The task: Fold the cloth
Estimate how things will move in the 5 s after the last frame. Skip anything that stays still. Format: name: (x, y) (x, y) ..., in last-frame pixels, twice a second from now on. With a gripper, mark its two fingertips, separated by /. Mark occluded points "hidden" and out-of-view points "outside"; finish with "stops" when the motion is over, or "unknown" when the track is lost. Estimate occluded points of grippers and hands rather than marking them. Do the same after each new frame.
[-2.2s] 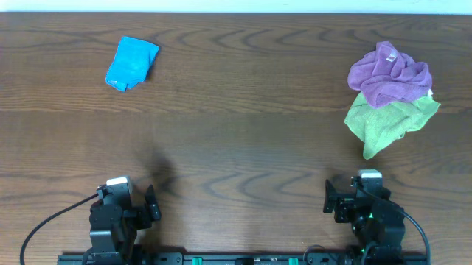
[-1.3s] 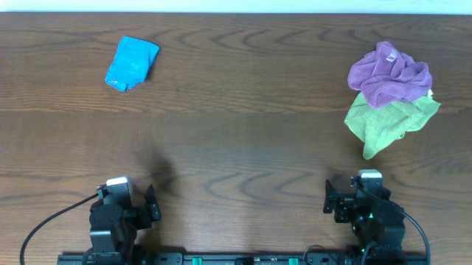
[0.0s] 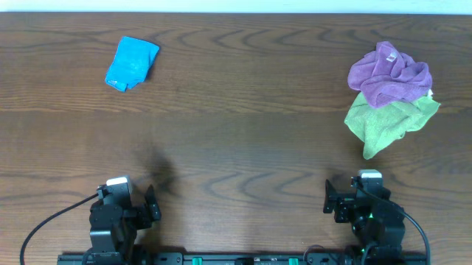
purple cloth: (393, 76) (393, 76) (393, 76) (393, 76) (393, 76) (393, 76) (393, 76) (393, 76) (389, 74) (354, 75) (260, 123)
robot's right gripper: (327, 182)/(365, 181) (327, 182)/(365, 181) (327, 182)/(365, 181) (344, 170)/(384, 176) (372, 134)/(418, 144) (389, 91)/(432, 105) (381, 77)/(416, 89) (372, 88)/(399, 96) (385, 85)/(385, 85) (364, 55)/(364, 55) (264, 99)/(264, 99)

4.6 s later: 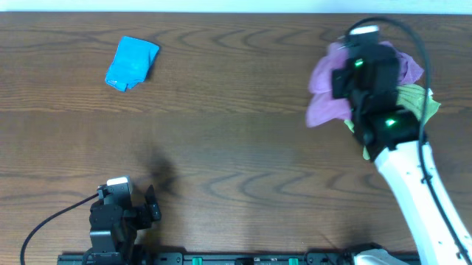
purple cloth: (338, 85) (241, 132) (217, 147) (230, 145) (235, 144) (235, 144) (235, 144) (237, 142) (246, 139) stops
robot's right gripper: (346, 61)/(346, 61) (245, 112)/(245, 112) (206, 135)/(207, 134) (263, 84)/(285, 83) (233, 109)/(249, 111) (231, 113)/(245, 120) (232, 109)/(243, 115) (246, 111)/(246, 111) (299, 103)/(317, 110) (249, 128)/(268, 122) (220, 150)/(237, 131)

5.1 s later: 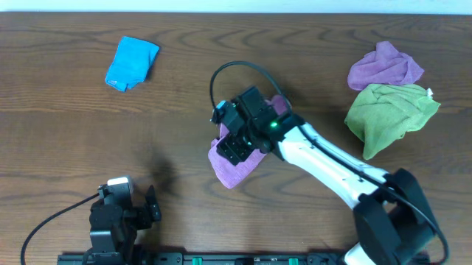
purple cloth: (249, 138) (248, 139) (247, 140) (248, 143) (250, 148) (254, 152) stops
robot's left gripper: (115, 194)/(151, 188) (115, 194)/(151, 188) (115, 194)/(151, 188) (115, 194)/(151, 188) (115, 192)/(151, 185) (122, 189)/(158, 185) (130, 187)/(165, 183) (161, 170)/(190, 167) (170, 172)/(196, 169) stops
robot's right gripper: (218, 154)/(235, 135) (220, 158)/(232, 145) (226, 151)/(226, 151) (245, 160)/(245, 160) (271, 169)/(271, 169) (284, 175)/(284, 175) (285, 182)/(301, 180) (263, 152)/(283, 148) (263, 140)/(282, 137) (269, 121)/(287, 119) (270, 120)/(278, 119)

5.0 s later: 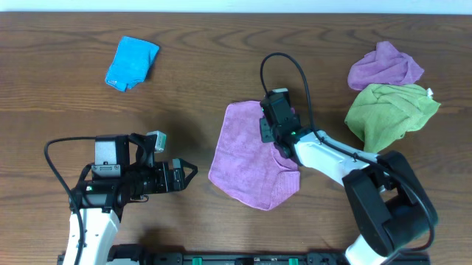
purple cloth: (255, 155) (256, 153) (268, 151) (278, 149) (278, 149) (278, 149) (278, 149) (279, 149) (280, 150) (282, 152) (282, 153)
robot's left gripper: (170, 172)/(196, 169) (170, 172)/(196, 169) (170, 170)/(196, 167) (170, 168)/(196, 162) (180, 168)/(206, 161) (193, 163)/(217, 154) (212, 158)/(234, 151) (223, 163)/(245, 156) (236, 161)/(236, 161) (241, 163)/(242, 163) (244, 164)/(244, 164)
robot's right gripper: (270, 120)/(278, 119) (278, 118)/(278, 118) (319, 124)/(319, 124) (339, 128)/(354, 131) (323, 131)/(346, 138) (315, 155)/(337, 162) (313, 159)/(335, 166) (312, 159)/(334, 166) (312, 162)/(335, 170) (305, 183)/(326, 193) (300, 175)/(318, 185)

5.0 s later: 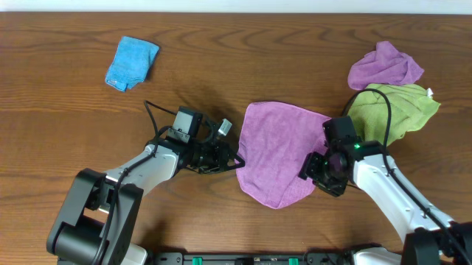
purple cloth: (282, 153) (282, 153) (278, 146) (264, 118) (252, 87) (246, 93) (242, 125) (240, 151) stops
robot's left gripper: (244, 164)/(244, 164) (244, 164)/(244, 164) (233, 154)/(233, 154) (227, 103)/(227, 102) (210, 60)/(211, 60) (202, 116)/(202, 116) (199, 174)/(199, 173) stops
robot's right gripper: (300, 175)/(318, 185) (305, 179)/(312, 183) (313, 180)/(313, 180) (303, 116)/(303, 116) (296, 58)/(296, 58) (297, 107)/(297, 107) (294, 163)/(294, 163) (289, 152)/(310, 154) (266, 155)/(283, 154) (266, 169)/(280, 168) (274, 175)/(274, 175)

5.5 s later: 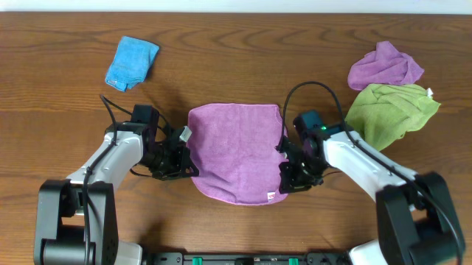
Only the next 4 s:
purple cloth: (239, 153) (240, 153) (240, 153) (240, 153) (240, 153) (240, 153) (240, 154) (239, 152) (237, 134)
robot's left gripper: (197, 174)/(198, 174) (197, 174)/(198, 173) (197, 174)/(198, 173) (197, 174)/(198, 173) (197, 174)/(198, 173) (197, 174)/(198, 173) (197, 174)/(198, 173) (200, 172)/(200, 172) (193, 133)/(194, 133)
robot's right gripper: (281, 192)/(282, 192) (291, 197)/(302, 196) (284, 192)/(302, 200) (275, 189)/(290, 200) (278, 186)/(292, 198) (281, 187)/(291, 196) (285, 192)/(285, 192) (281, 178)/(281, 178) (283, 146)/(283, 146)

